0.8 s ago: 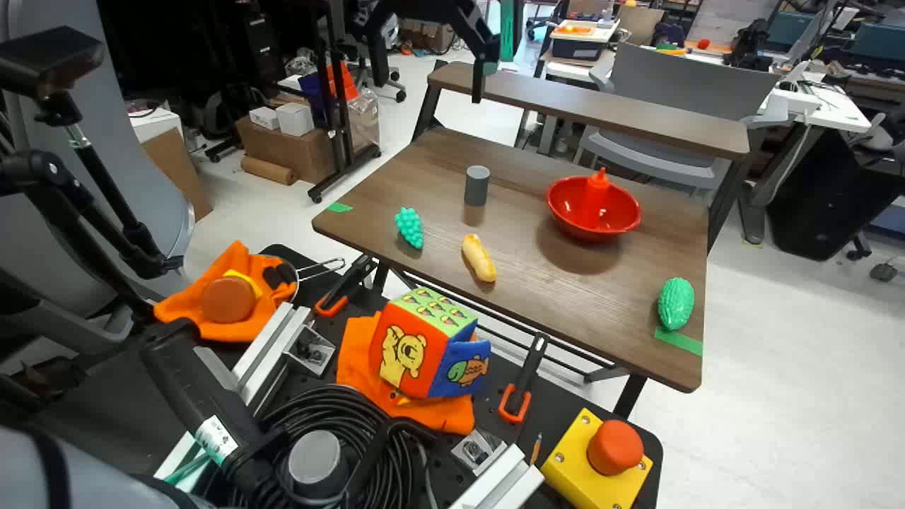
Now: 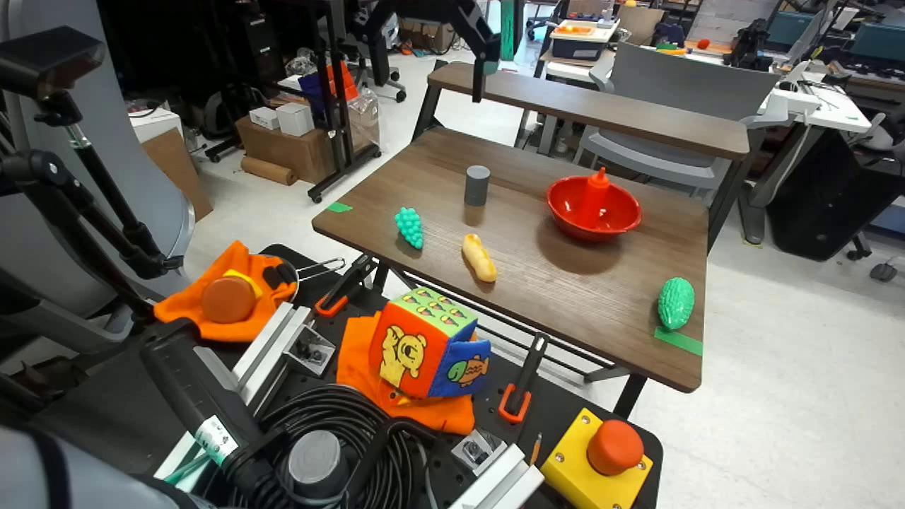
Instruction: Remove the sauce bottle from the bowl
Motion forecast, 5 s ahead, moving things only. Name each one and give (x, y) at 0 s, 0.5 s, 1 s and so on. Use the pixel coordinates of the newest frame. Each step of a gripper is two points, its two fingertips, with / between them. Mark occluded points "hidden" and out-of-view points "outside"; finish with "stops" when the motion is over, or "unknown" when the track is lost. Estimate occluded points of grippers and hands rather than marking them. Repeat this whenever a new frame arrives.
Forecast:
red sauce bottle: (593, 201) (593, 201) (593, 201) (593, 201) (593, 201) (593, 201) (593, 201) (593, 201) (603, 177) (629, 163) (664, 173)
gripper: (476, 96)/(388, 82) (531, 72)/(448, 55) (626, 103)/(555, 79) (644, 130)/(587, 105) (632, 142)/(583, 117) (627, 171)/(582, 147) (625, 193)/(580, 172) (611, 199)/(582, 186) (611, 188)/(592, 181) (654, 117)/(633, 110) (711, 127)/(688, 118)

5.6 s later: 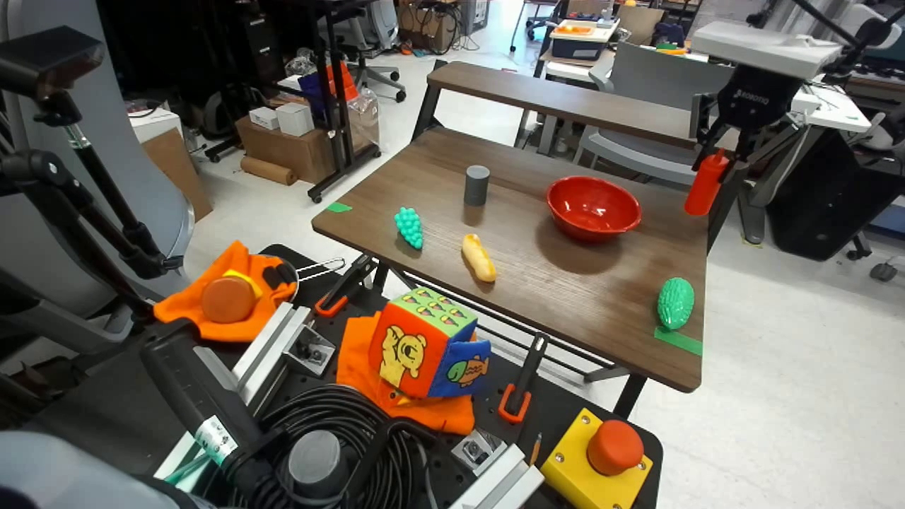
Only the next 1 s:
red sauce bottle: (706, 185) (684, 203) (670, 213)
gripper: (721, 183)/(698, 173) (689, 212)/(669, 201) (688, 217)/(660, 202)

